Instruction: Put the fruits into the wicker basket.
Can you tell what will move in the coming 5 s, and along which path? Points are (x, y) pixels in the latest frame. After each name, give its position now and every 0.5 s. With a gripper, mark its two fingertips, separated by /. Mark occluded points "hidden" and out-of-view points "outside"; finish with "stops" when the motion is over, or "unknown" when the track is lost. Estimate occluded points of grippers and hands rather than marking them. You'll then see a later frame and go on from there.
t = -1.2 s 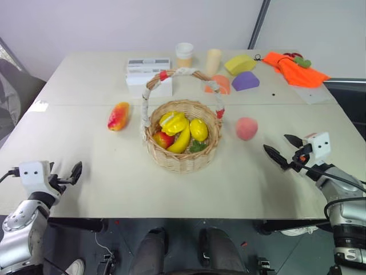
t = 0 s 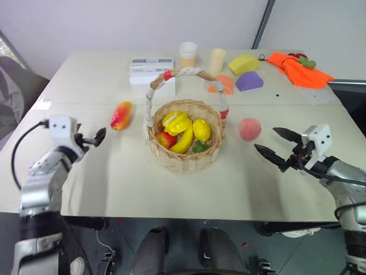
red and yellow mango: (120, 116) (120, 116) (114, 116) (119, 119) (169, 130) (193, 147) (193, 151) (193, 151) (193, 151) (191, 151) (202, 133)
pink peach: (249, 128) (249, 128) (249, 128) (249, 128) (249, 128) (249, 128) (249, 128) (246, 131) (189, 123) (186, 131) (206, 116)
wicker basket: (184, 129) (184, 129) (184, 129) (184, 129) (184, 129) (184, 129) (184, 129) (184, 129) (184, 129) (182, 129) (200, 110)
left gripper: (105, 127)/(81, 124) (124, 118)/(104, 113) (121, 120)/(102, 116) (123, 126)/(106, 120) (167, 142)/(152, 122) (185, 146)/(172, 122) (171, 160)/(158, 135) (156, 159)/(143, 136) (153, 157)/(139, 135) (154, 159)/(140, 137) (157, 158)/(143, 136)
right gripper: (254, 144)/(272, 128) (227, 151)/(238, 120) (215, 151)/(225, 117) (212, 151)/(223, 118) (228, 139)/(242, 114) (239, 129)/(260, 115) (237, 128)/(257, 121) (235, 137)/(252, 121) (184, 136)/(201, 113) (208, 145)/(222, 124) (231, 102)/(243, 94)

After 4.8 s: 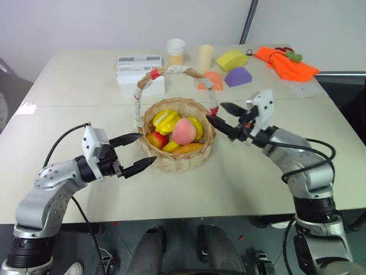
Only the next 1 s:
red and yellow mango: (187, 150) (225, 107) (266, 115)
pink peach: (186, 131) (234, 92) (276, 106)
wicker basket: (177, 129) (233, 81) (272, 95)
right gripper: (206, 116)/(220, 104) (268, 81)/(276, 79) (290, 97)/(315, 94)

